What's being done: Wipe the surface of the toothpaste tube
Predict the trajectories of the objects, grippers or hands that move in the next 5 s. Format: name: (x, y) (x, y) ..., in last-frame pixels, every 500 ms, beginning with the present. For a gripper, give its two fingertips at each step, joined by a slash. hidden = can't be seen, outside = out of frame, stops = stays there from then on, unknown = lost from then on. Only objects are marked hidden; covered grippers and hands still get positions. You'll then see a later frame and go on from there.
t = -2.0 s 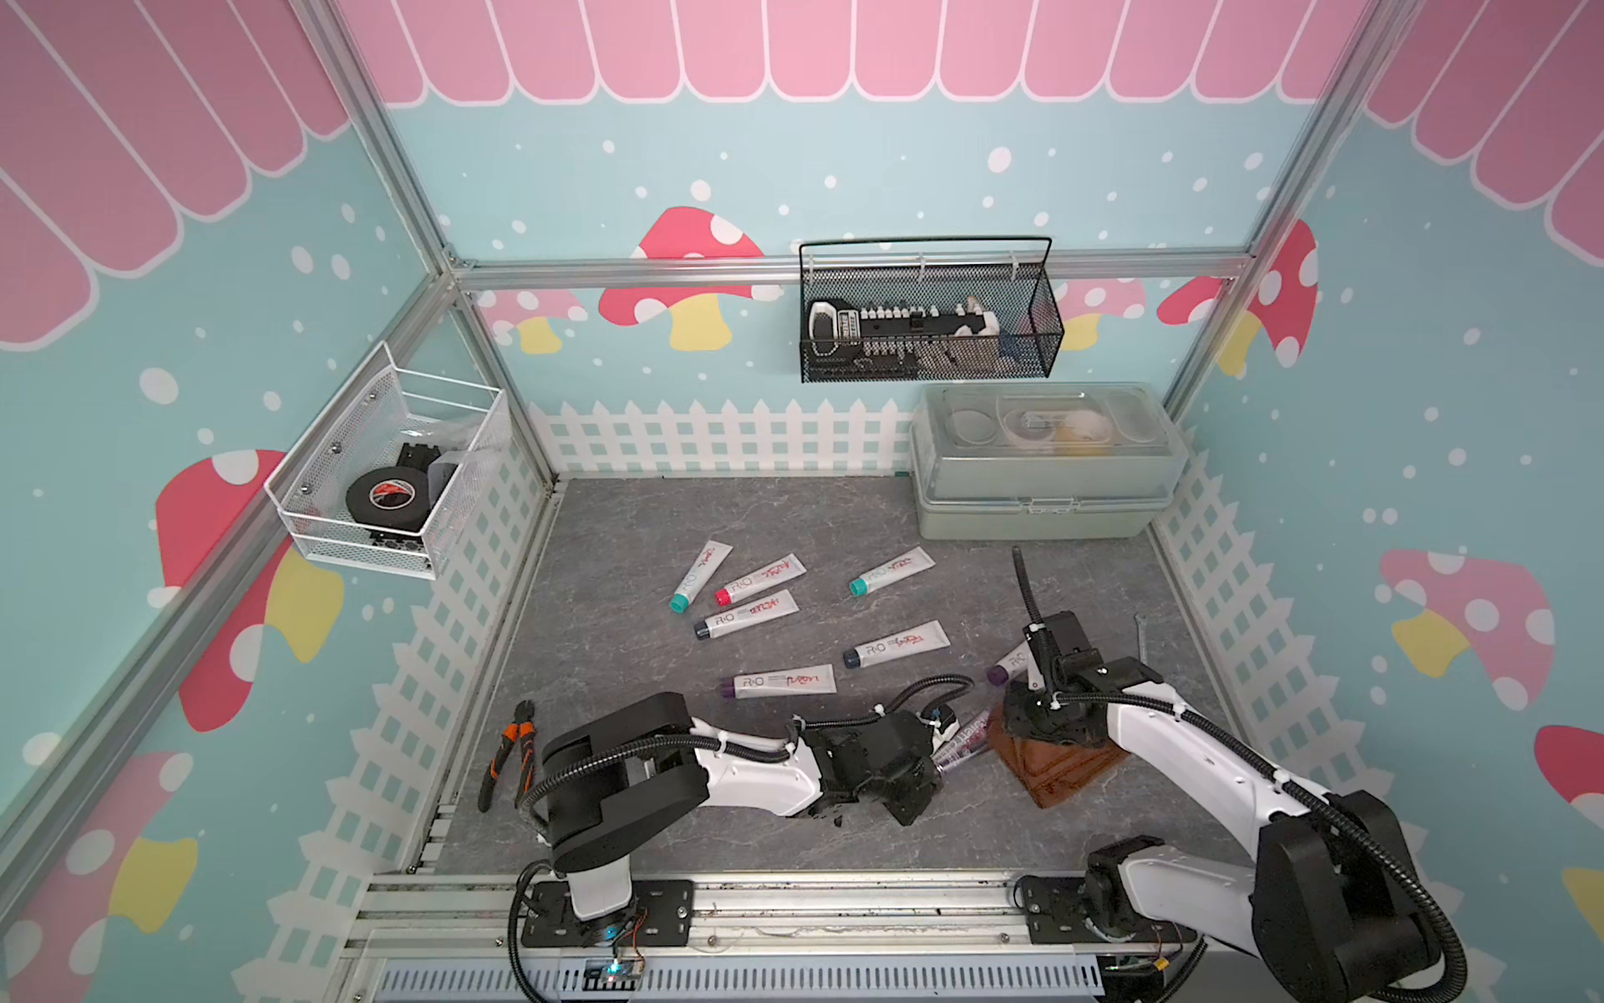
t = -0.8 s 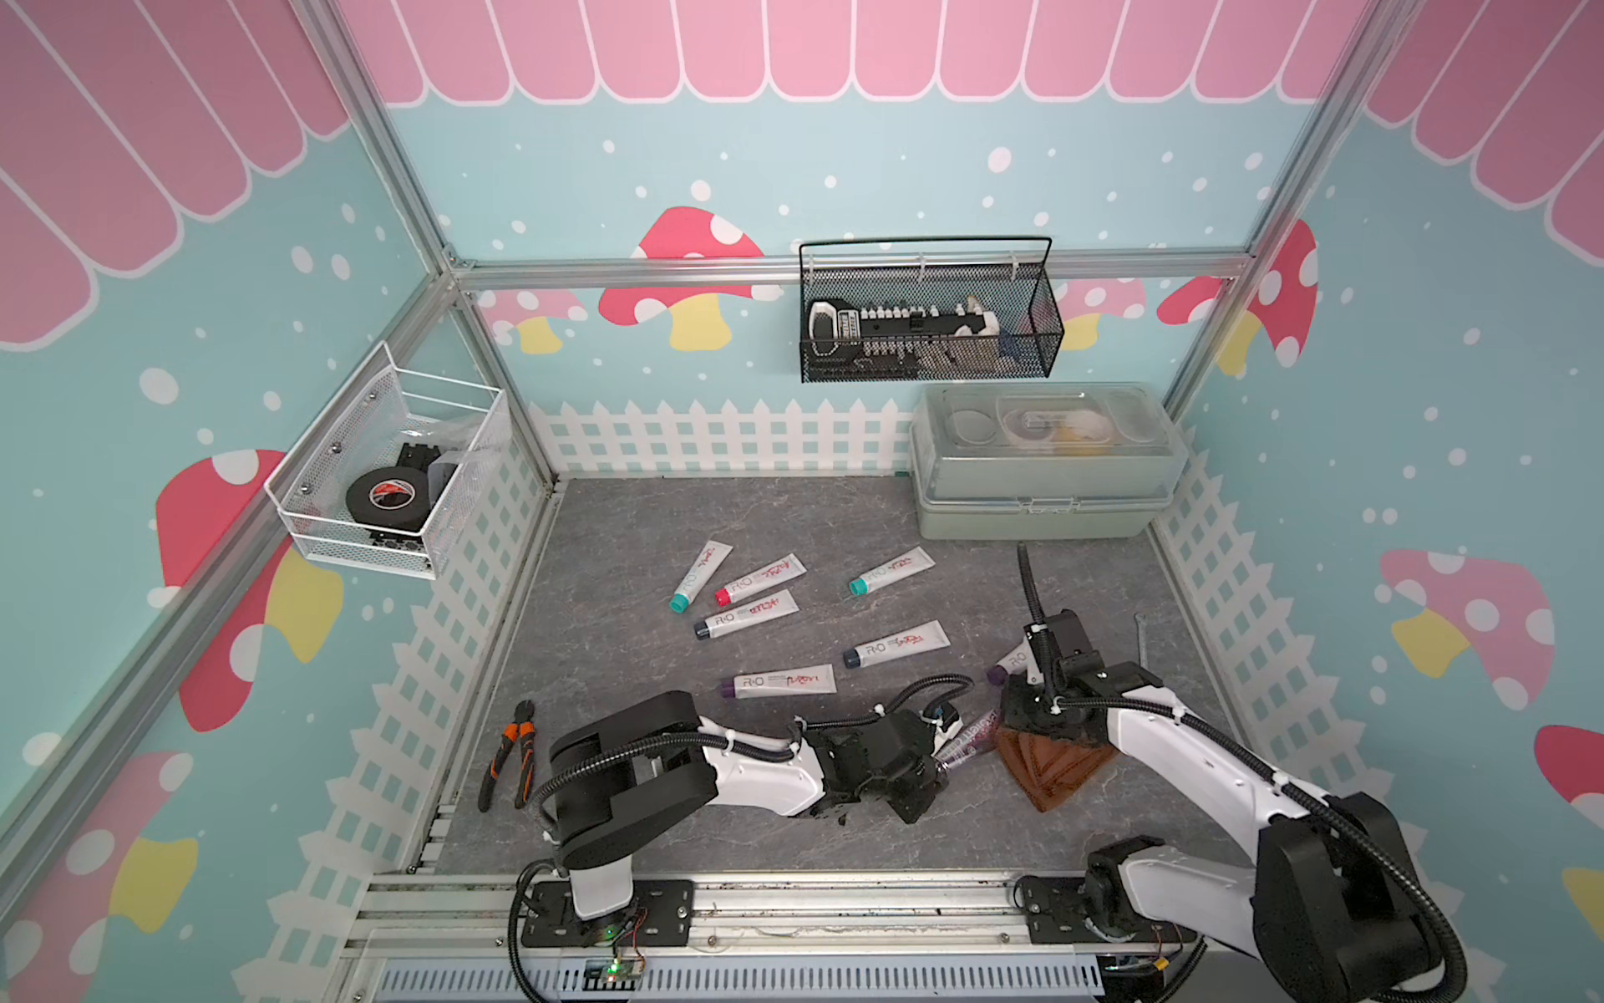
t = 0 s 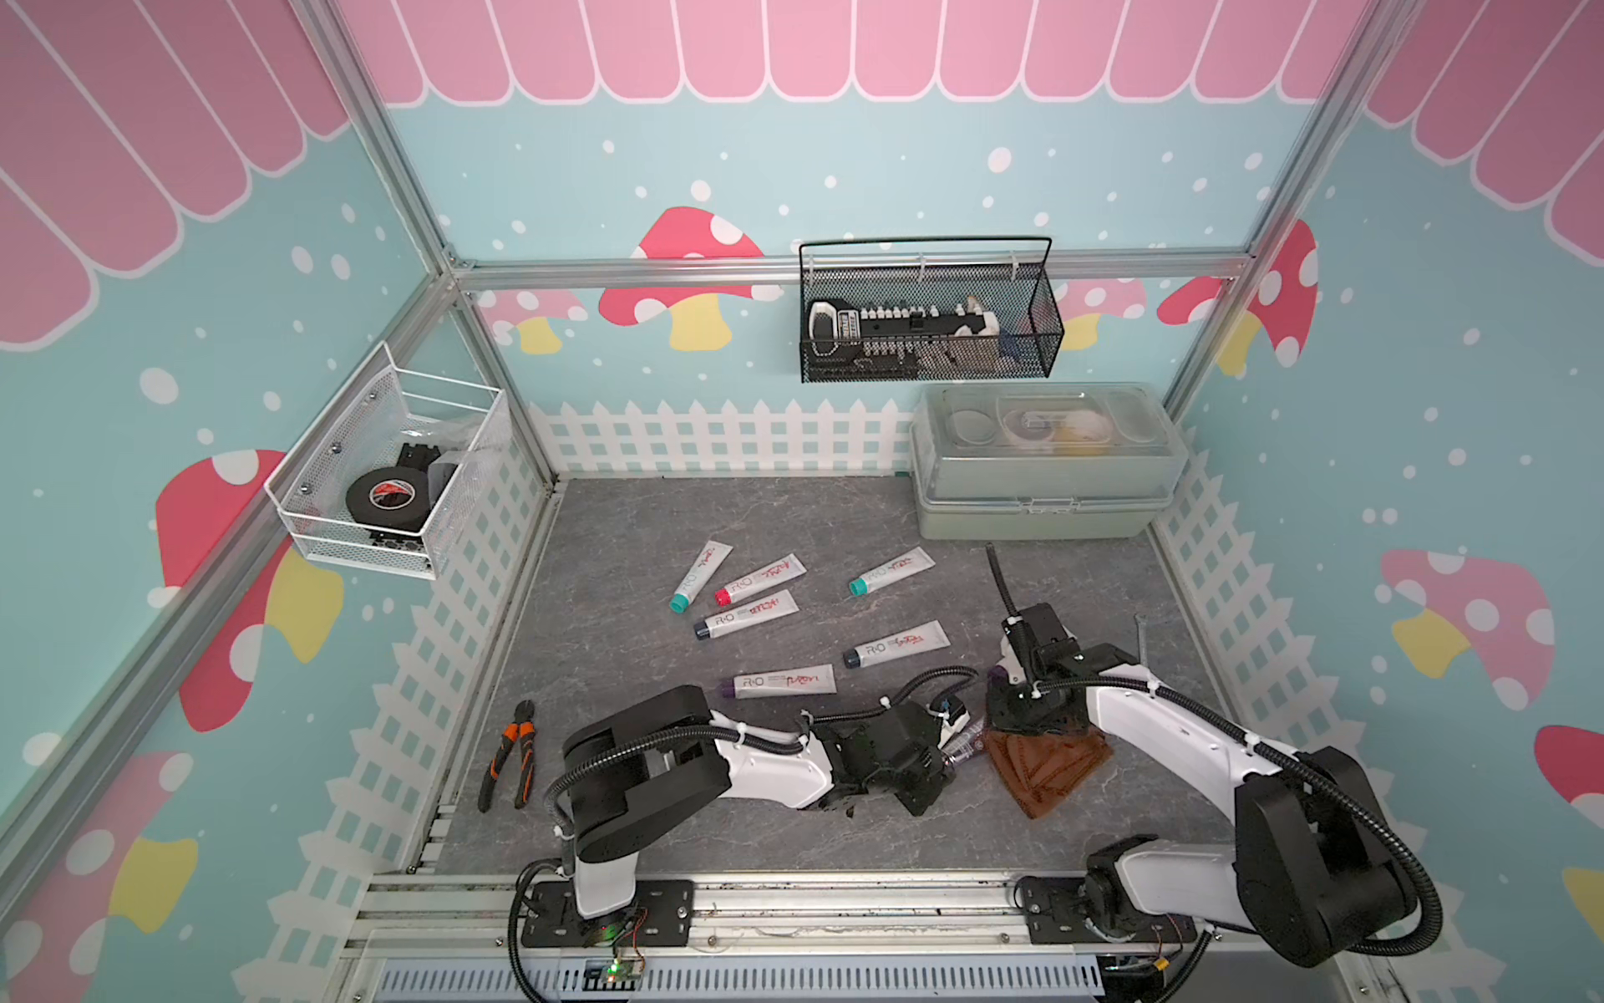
brown cloth: (1045, 757) (1048, 755) (1028, 752) (1035, 749) (1014, 750) (1014, 738) (1036, 744) (1035, 751) (1047, 744) (1054, 741) (1061, 738)
robot's left gripper: (937, 763)/(950, 777) (934, 761)/(947, 775) (932, 756)/(945, 770) (924, 749)/(937, 762) (922, 741)/(936, 754) (919, 735)/(932, 748) (927, 751)/(940, 764) stops
robot's right gripper: (999, 718)/(1000, 718) (997, 716)/(999, 716) (977, 718)/(978, 718) (1004, 707)/(1005, 707) (965, 716)/(966, 716) (971, 698)/(972, 698) (996, 704)/(997, 704) (980, 719)/(982, 719) (1013, 706)/(1014, 706) (977, 716)/(977, 716) (1006, 701)/(1007, 701)

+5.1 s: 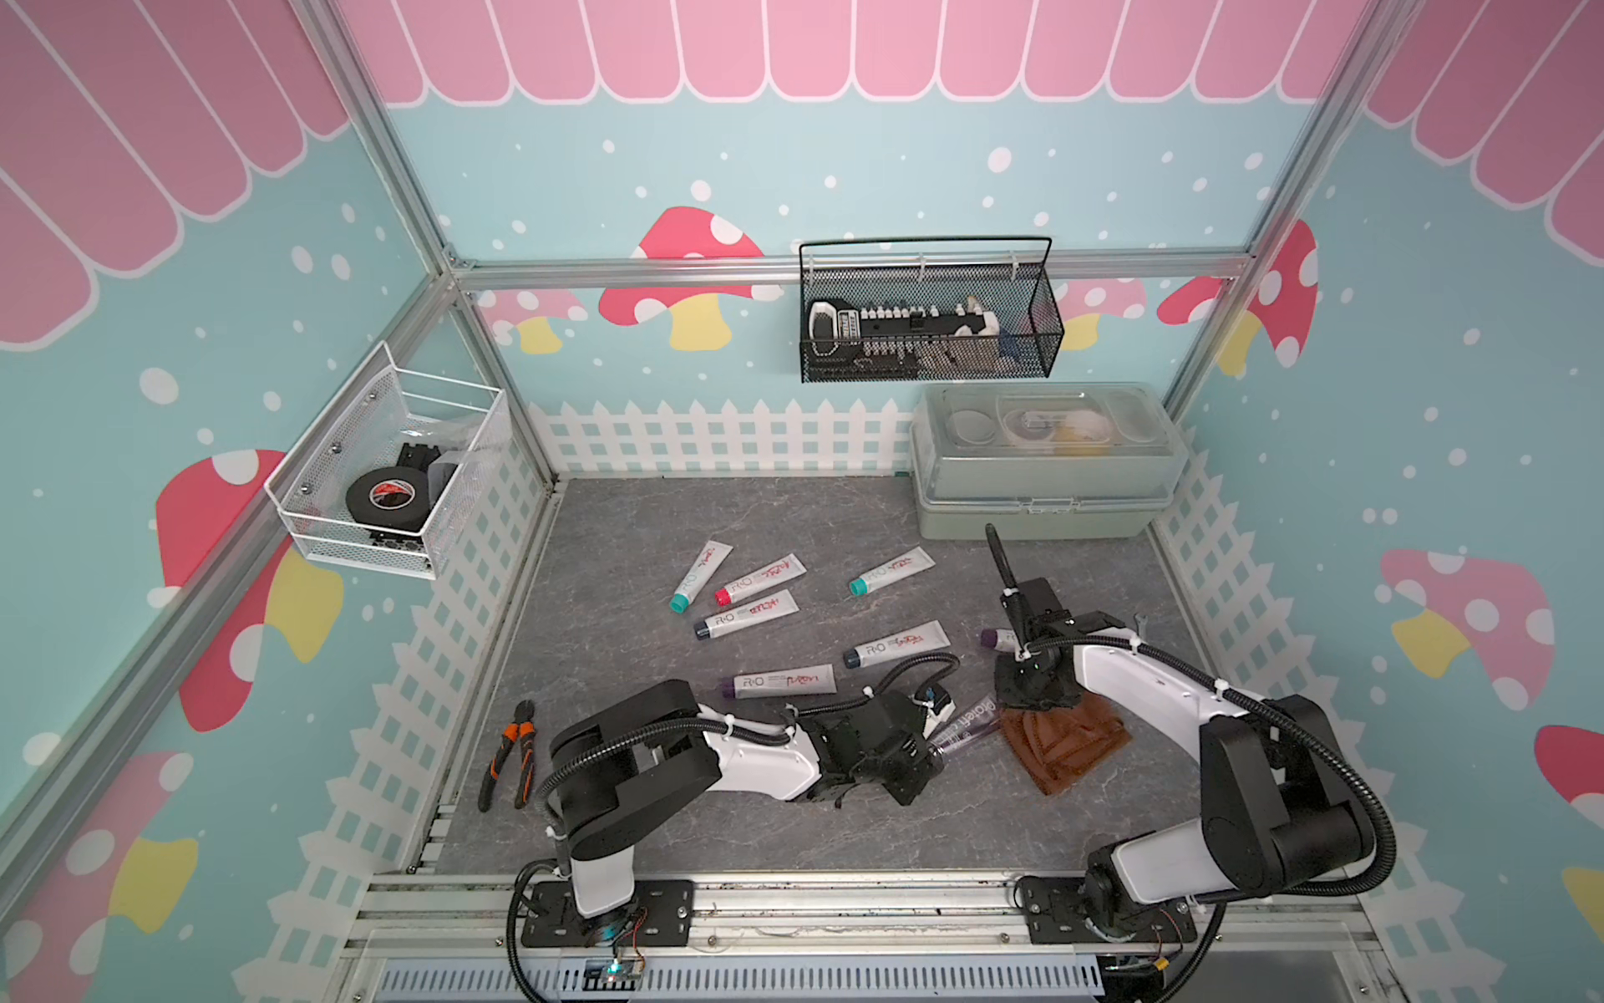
brown cloth: (1063, 737) (1010, 747) (1029, 740) (1028, 741) (1026, 737) (1033, 731) (1031, 744) (1022, 737) (1058, 730) (1080, 728) (1078, 713)
toothpaste tube with purple cap: (952, 735) (947, 737) (947, 737) (946, 737) (945, 737) (945, 736) (944, 730) (943, 731) (941, 716) (922, 675) (931, 641)
robot's left gripper: (925, 753)/(938, 767) (925, 753)/(938, 767) (924, 752)/(937, 766) (924, 752)/(937, 765) (923, 751)/(936, 765) (922, 750)/(936, 764) (920, 749)/(933, 762) (918, 747)/(932, 760) (914, 741)/(927, 754) (897, 699)/(912, 709) (911, 656)/(926, 665)
robot's right gripper: (1017, 698)/(1018, 698) (967, 706)/(968, 706) (982, 706)/(983, 706) (995, 698)/(997, 698) (961, 714)/(962, 714) (998, 694)/(999, 695) (975, 711)/(976, 711) (974, 697)/(975, 697) (1014, 697)/(1015, 697) (1034, 687)/(1035, 687) (1026, 670)/(1044, 675)

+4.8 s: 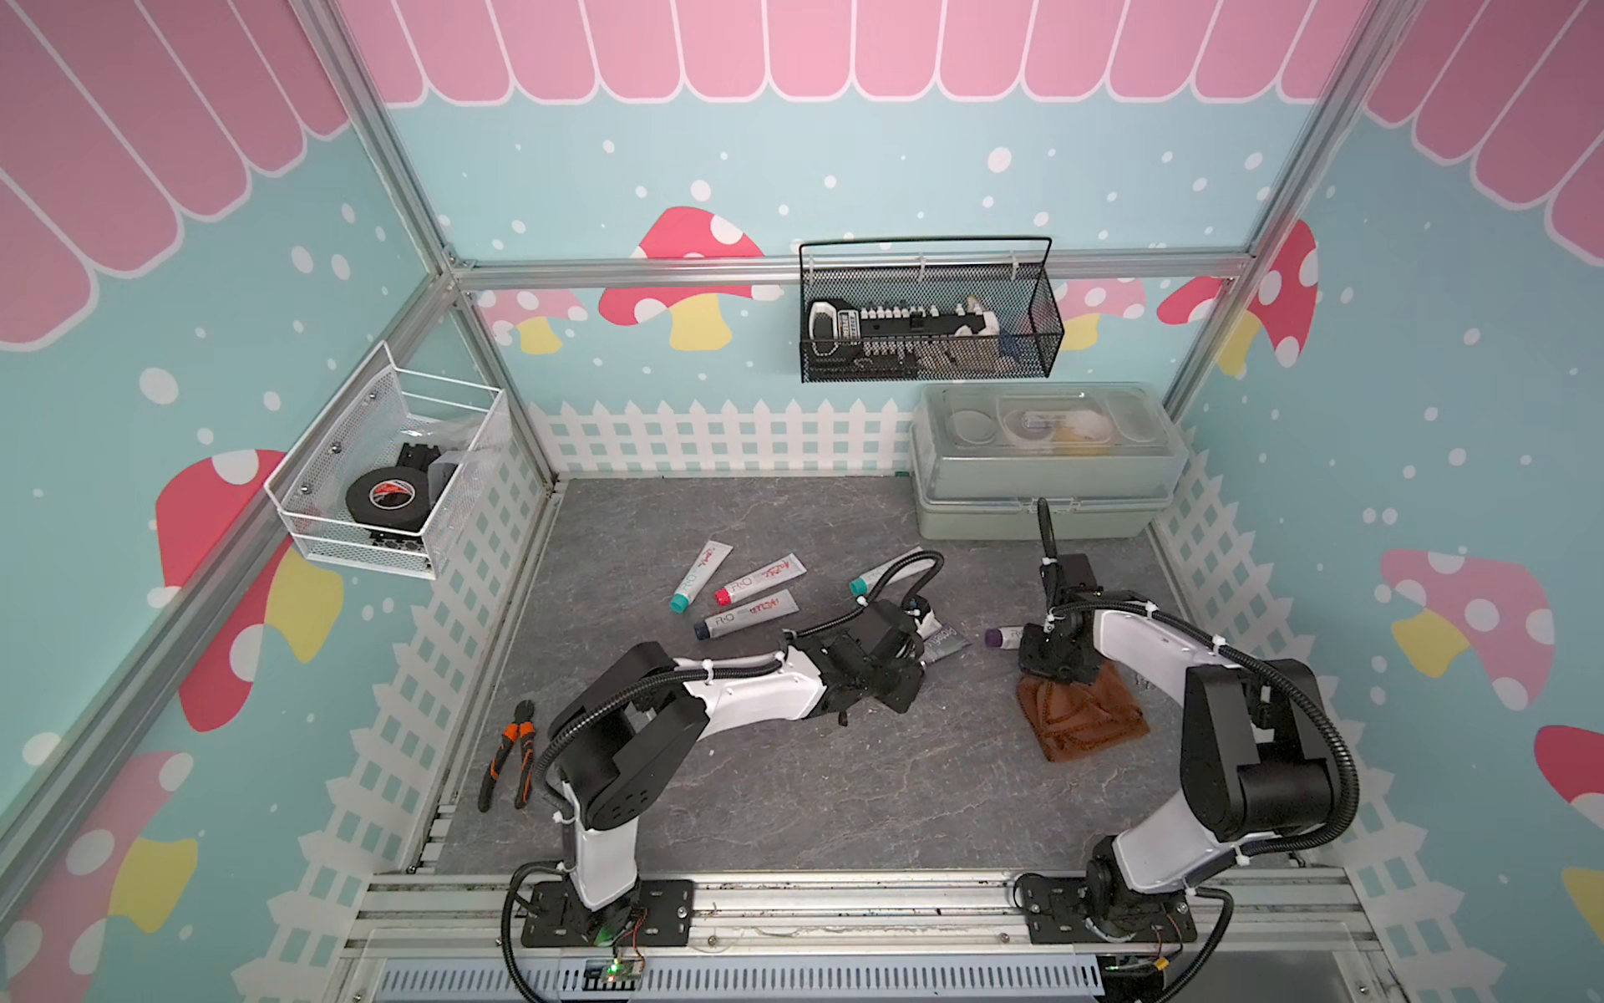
brown cloth: (1080, 710) (1075, 717) (1075, 717) (1075, 717) (1065, 727) (1058, 733) (1058, 730) (1056, 730) (1037, 742) (1026, 756) (1020, 760)
toothpaste tube with purple cap: (922, 652) (945, 624) (978, 614) (989, 610) stops
toothpaste tube with dark blue cap: hidden hidden (895, 644) (895, 644) (895, 644) (895, 644) (895, 644) (895, 644) (895, 644) (898, 646) (905, 677)
robot's left gripper: (906, 667)/(921, 677) (927, 643)/(942, 651) (963, 628)/(977, 637) (941, 617)/(976, 636) (921, 599)/(957, 617) (878, 607)/(916, 622) (860, 612)/(897, 628) (850, 637)/(887, 654) (853, 652)/(889, 671) (869, 660)/(885, 669) (875, 699)/(888, 708)
robot's right gripper: (1036, 670)/(1042, 671) (1018, 673)/(1048, 682) (1007, 681)/(1046, 694) (1005, 683)/(1045, 696) (1011, 677)/(1024, 681) (993, 724)/(1009, 726) (1001, 668)/(1038, 674) (1018, 679)/(1045, 684) (1008, 694)/(1014, 695) (982, 717)/(994, 717) (979, 699)/(1009, 702)

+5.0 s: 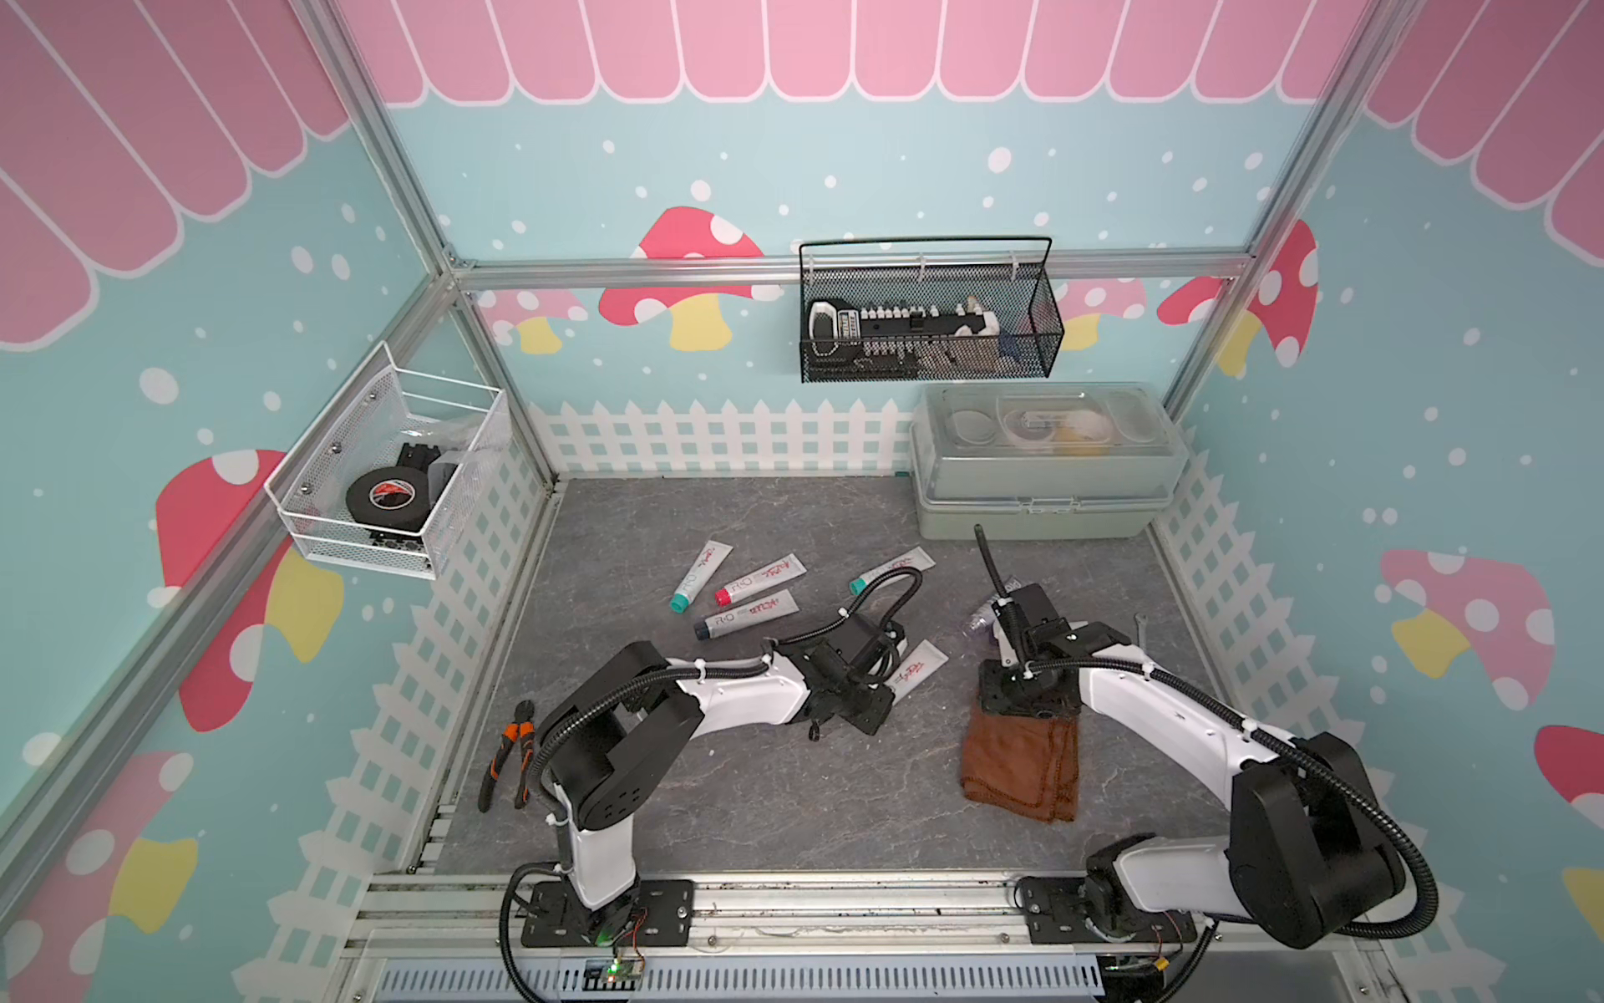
toothpaste tube with dark blue cap: (905, 677) (912, 697) (923, 715) (927, 724) stops
robot's left gripper: (875, 699)/(888, 708) (878, 719)/(891, 730) (891, 727)/(904, 738) (888, 743)/(910, 764) stops
robot's right gripper: (979, 699)/(1009, 702) (972, 706)/(1000, 709) (984, 702)/(986, 702) (972, 701)/(973, 701) (950, 705)/(952, 705) (948, 710)/(950, 710) (965, 705)/(966, 705) (938, 710)/(939, 710) (968, 708)/(969, 708) (933, 719)/(934, 719) (962, 705)/(964, 705)

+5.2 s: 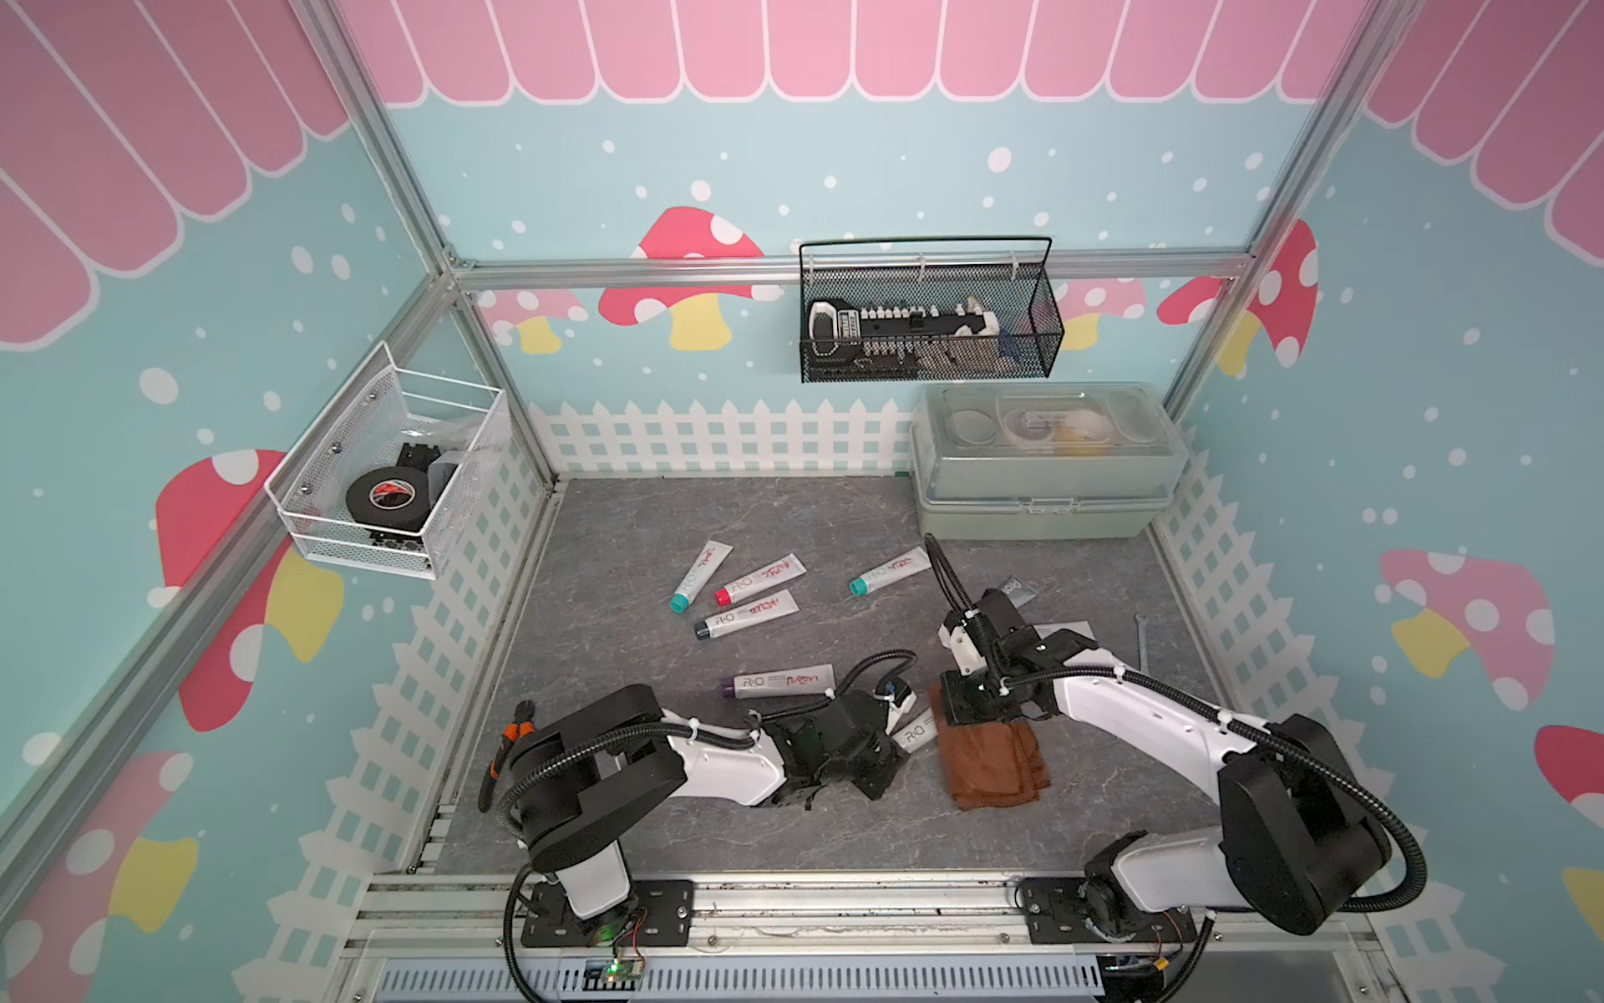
robot's right gripper: (944, 709)/(946, 709) (925, 709)/(927, 708) (975, 690)/(976, 690) (934, 714)/(936, 714) (959, 698)/(961, 697) (958, 705)/(961, 704) (945, 704)/(947, 703) (970, 695)/(972, 695) (929, 713)/(931, 713) (979, 692)/(981, 692) (932, 704)/(934, 704)

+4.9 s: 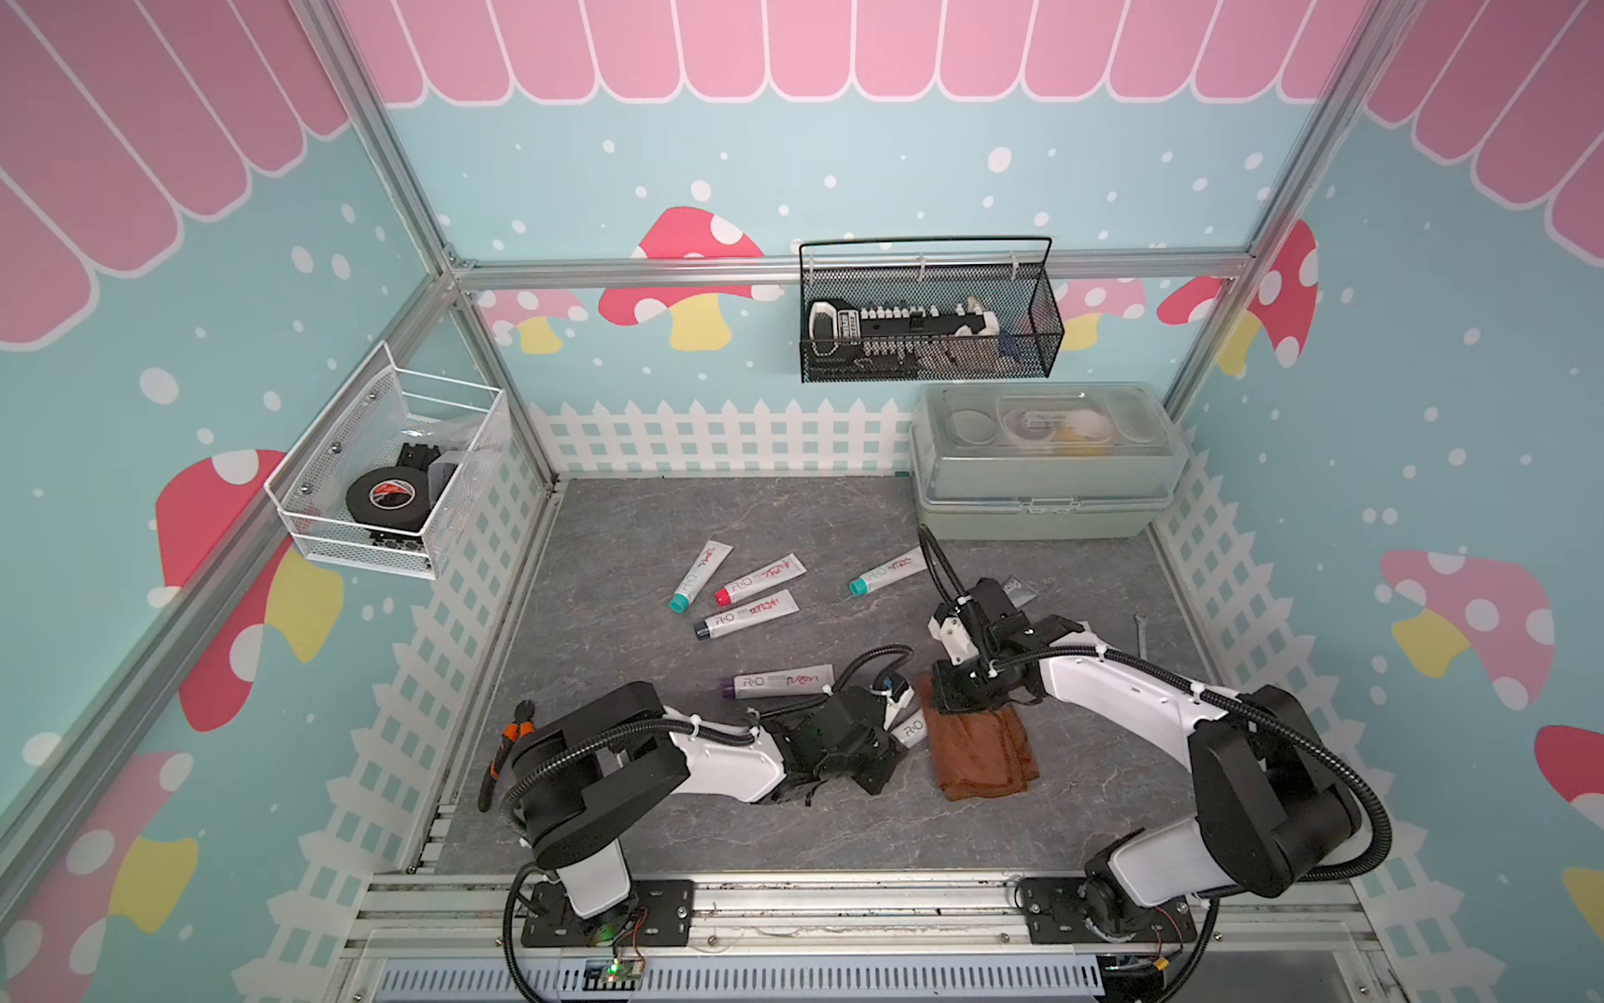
toothpaste tube with dark blue cap: (917, 725) (920, 725) (918, 723) (911, 710) (901, 689) (895, 662) (914, 620) (941, 603) stops
robot's left gripper: (891, 740)/(905, 753) (891, 740)/(905, 752) (891, 740)/(906, 752) (892, 738)/(906, 750) (866, 715)/(881, 724) (863, 685)/(879, 693) (893, 632)/(909, 638) (920, 617)/(941, 625) (893, 583)/(925, 594) (860, 566)/(892, 574) (862, 583)/(889, 591)
robot's right gripper: (933, 701)/(935, 701) (959, 689)/(960, 688) (950, 697)/(953, 697) (953, 702)/(956, 701) (969, 703)/(974, 702) (928, 694)/(987, 679) (934, 657)/(994, 645) (944, 669)/(1005, 657) (945, 675)/(1007, 663) (945, 690)/(1005, 677) (946, 689)/(1006, 677)

